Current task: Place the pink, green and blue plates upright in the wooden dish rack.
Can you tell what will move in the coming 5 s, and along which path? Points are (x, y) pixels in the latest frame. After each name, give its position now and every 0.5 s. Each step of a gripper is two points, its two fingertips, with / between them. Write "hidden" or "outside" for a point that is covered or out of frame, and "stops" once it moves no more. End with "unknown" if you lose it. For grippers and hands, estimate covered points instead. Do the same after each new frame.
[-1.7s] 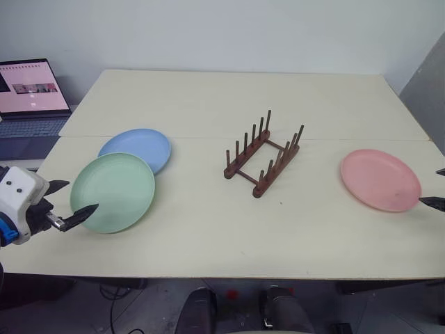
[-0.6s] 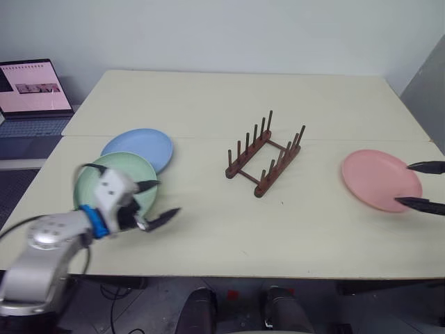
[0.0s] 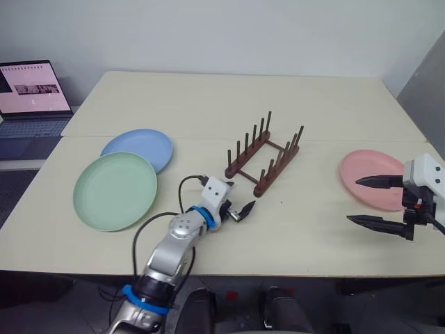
wooden dish rack: (263, 157) (264, 155) (265, 152) (276, 170) (297, 188) (299, 186) (300, 184) (299, 178) (298, 171) stops
left gripper: (234, 183)/(256, 200) (243, 181)/(260, 194) (253, 180)/(264, 187) (253, 191)/(259, 201) (261, 198)/(264, 213) (251, 202)/(251, 222) (239, 210)/(238, 229) (251, 196)/(253, 209) (261, 185)/(265, 193) (246, 188)/(250, 198) (249, 171)/(252, 205)
right gripper: (355, 182)/(346, 216) (357, 183)/(348, 217) (360, 183)/(349, 218) (369, 198)/(357, 233) (374, 214)/(361, 250) (364, 217)/(353, 248) (344, 212)/(336, 234) (336, 203)/(326, 216) (330, 193)/(318, 200) (342, 189)/(332, 202) (368, 181)/(353, 201)

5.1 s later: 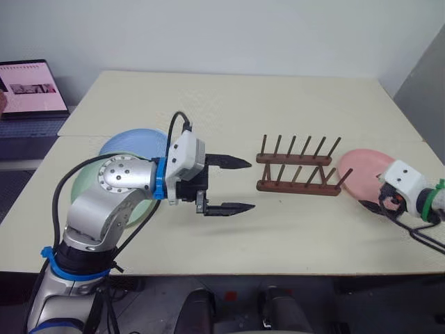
pink plate: (377, 179) (375, 170) (385, 165) (362, 123) (353, 116) (351, 129) (345, 145) (338, 143) (346, 148) stops
green plate: (113, 191) (113, 191) (113, 191) (113, 191) (110, 193) (107, 194) (107, 194) (102, 199) (110, 191) stops
blue plate: (135, 154) (135, 154) (135, 154) (135, 154) (132, 155) (129, 155) (129, 155) (122, 159) (131, 153) stops
left gripper: (252, 166)/(255, 206) (261, 164)/(264, 204) (253, 162)/(259, 202) (252, 155)/(257, 194) (254, 153)/(259, 191) (258, 151)/(262, 191) (259, 150)/(264, 189) (201, 123)/(222, 154) (80, 174)/(70, 197) (87, 197)/(78, 219) (95, 202)/(92, 209)
right gripper: (375, 180)/(357, 200) (366, 175)/(351, 188) (369, 175)/(366, 177) (361, 126)/(359, 129) (361, 111)/(360, 113) (360, 116)/(358, 118) (366, 109)/(359, 111) (395, 86)/(368, 116) (275, 132)/(279, 180) (262, 145)/(270, 192) (264, 145)/(270, 193)

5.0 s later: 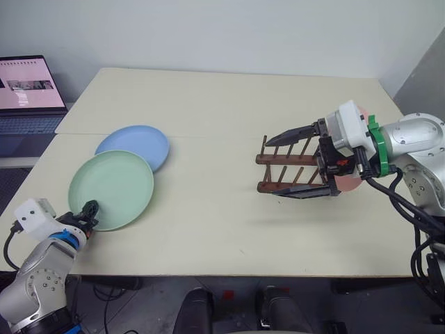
green plate: (111, 190) (131, 179) (186, 134) (220, 105) (236, 87) (261, 59) (297, 64) (314, 106) (314, 131) (311, 144) (310, 147)
left gripper: (95, 202)/(92, 209) (98, 186)/(96, 191) (147, 139)/(145, 144) (181, 111)/(180, 116) (191, 117)/(194, 129) (205, 129)/(214, 153) (228, 134)/(236, 170) (239, 142)/(243, 180) (243, 145)/(245, 183) (233, 141)/(238, 178) (172, 154)/(170, 180)
right gripper: (264, 145)/(270, 193) (266, 143)/(270, 191) (243, 133)/(246, 177) (230, 132)/(233, 153) (245, 118)/(246, 125) (265, 90)/(264, 95) (298, 84)/(296, 87) (316, 116)/(313, 117) (317, 131)/(314, 132) (343, 112)/(320, 125) (311, 114)/(296, 146)

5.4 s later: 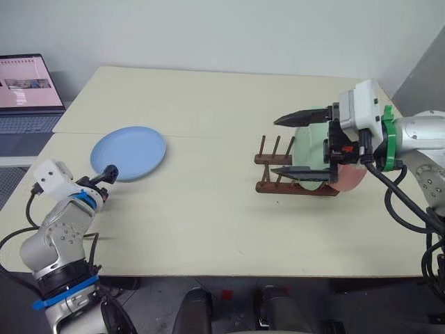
blue plate: (127, 154) (130, 152) (144, 145) (176, 128) (212, 95) (218, 92) (211, 73) (211, 40) (235, 74) (260, 108) (275, 134)
left gripper: (114, 167)/(104, 184) (126, 162)/(119, 175) (125, 163)/(123, 167) (147, 141)/(145, 145) (180, 109)/(179, 114) (184, 107)/(180, 114) (178, 119)/(166, 121) (192, 148)/(177, 131) (203, 155)/(192, 135) (215, 163)/(207, 138) (223, 167)/(216, 141)
right gripper: (273, 122)/(270, 170) (270, 135)/(271, 182) (268, 135)/(269, 181) (252, 129)/(252, 173) (223, 126)/(226, 154) (222, 131)/(224, 138) (217, 116)/(216, 121) (222, 80)/(211, 88) (242, 98)/(235, 104) (262, 116)/(258, 119) (282, 122)/(271, 126)

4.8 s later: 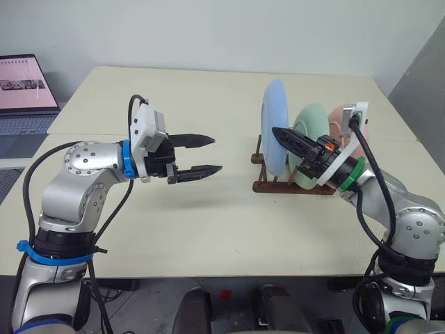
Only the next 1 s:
blue plate: (275, 128) (275, 143) (275, 145)
left gripper: (222, 167)/(216, 141) (223, 166)/(216, 141) (197, 176)/(188, 152)
right gripper: (275, 127)/(272, 129) (293, 115)/(271, 123) (363, 99)/(336, 131)

